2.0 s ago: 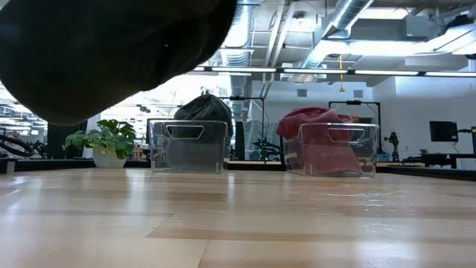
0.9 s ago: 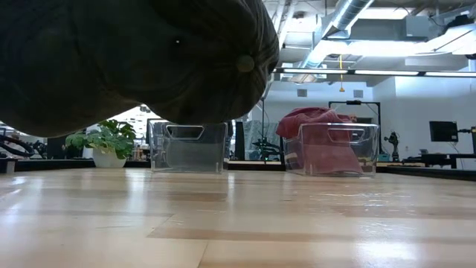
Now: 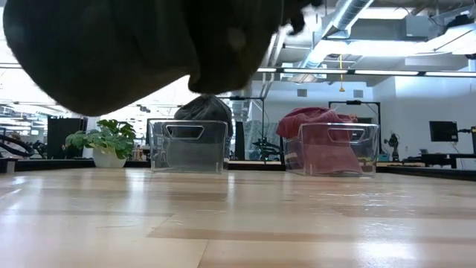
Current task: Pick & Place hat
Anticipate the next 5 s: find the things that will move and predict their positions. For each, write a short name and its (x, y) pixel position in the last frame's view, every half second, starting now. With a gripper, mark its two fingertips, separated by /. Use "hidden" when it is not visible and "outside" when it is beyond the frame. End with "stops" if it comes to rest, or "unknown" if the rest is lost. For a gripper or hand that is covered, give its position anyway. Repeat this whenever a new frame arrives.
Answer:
dark green baseball cap: (140, 39) (138, 35) (144, 33) (155, 33) (167, 31) (180, 29) (180, 26) (177, 24) (178, 19) (170, 18) (166, 17)
robot's right gripper: (214, 41)/(214, 41) outside (221, 23)/(221, 23) (237, 11)/(237, 11) outside outside outside outside outside outside outside

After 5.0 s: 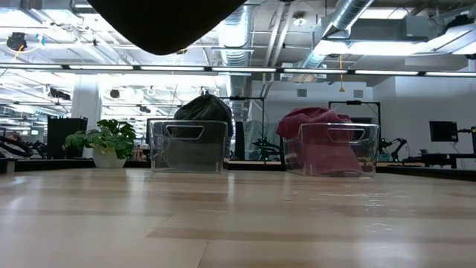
dark green baseball cap: (166, 17) hidden hidden hidden hidden hidden hidden hidden hidden hidden (405, 22)

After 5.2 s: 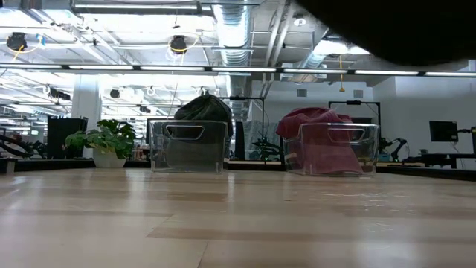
dark green baseball cap: (405, 22) (164, 60) (174, 62) (184, 65) (189, 76) (201, 88) (208, 91) (221, 92) (226, 89) (236, 84) (210, 77)
robot's left gripper: outside outside outside outside outside outside outside (207, 5)/(206, 2) outside outside outside

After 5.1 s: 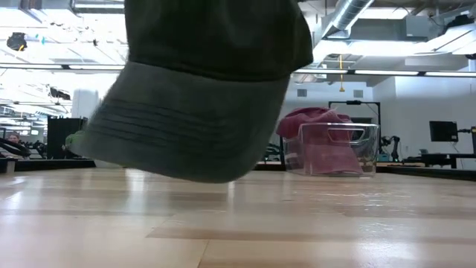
dark green baseball cap: (205, 76) (207, 78) (207, 85) (205, 87) (214, 93) (211, 92) (208, 94) (198, 92) (162, 64) (155, 30) (171, 52)
robot's right gripper: outside outside outside outside outside outside outside outside outside (336, 6)/(313, 27) (318, 30)/(303, 46)

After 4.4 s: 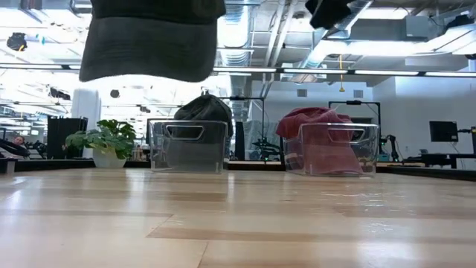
dark green baseball cap: (152, 26) (168, 47) (185, 69) (193, 92) (195, 107) (196, 109) (197, 115) (196, 123) stops
robot's left gripper: outside outside (179, 11)/(179, 11) (188, 45)/(188, 45) (193, 62)/(193, 62) (191, 68)/(191, 68) (192, 65)/(192, 65) (189, 87)/(189, 87) (192, 91)/(189, 91) (189, 73)/(187, 72) (166, 54)/(163, 48)
robot's right gripper: outside/(314, 21) (317, 23)/(302, 39) (310, 58)/(295, 71) (296, 87)/(284, 96) (295, 88)/(283, 95) (286, 87)/(277, 94) (279, 74)/(271, 81) (279, 74)/(271, 81) (279, 75)/(271, 82) (279, 75)/(271, 82) (269, 78)/(271, 79)

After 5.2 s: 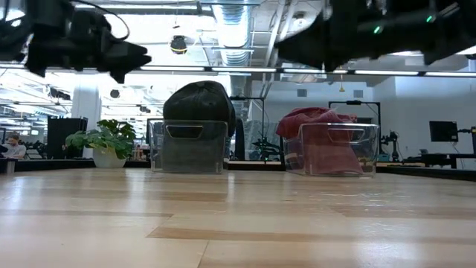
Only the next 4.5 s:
robot's left gripper: (153, 57)/(149, 50) (144, 67)/(141, 59) stops
robot's right gripper: (272, 52)/(275, 59) (358, 7)/(347, 23) (392, 27)/(373, 42) (392, 30)/(372, 48) stops

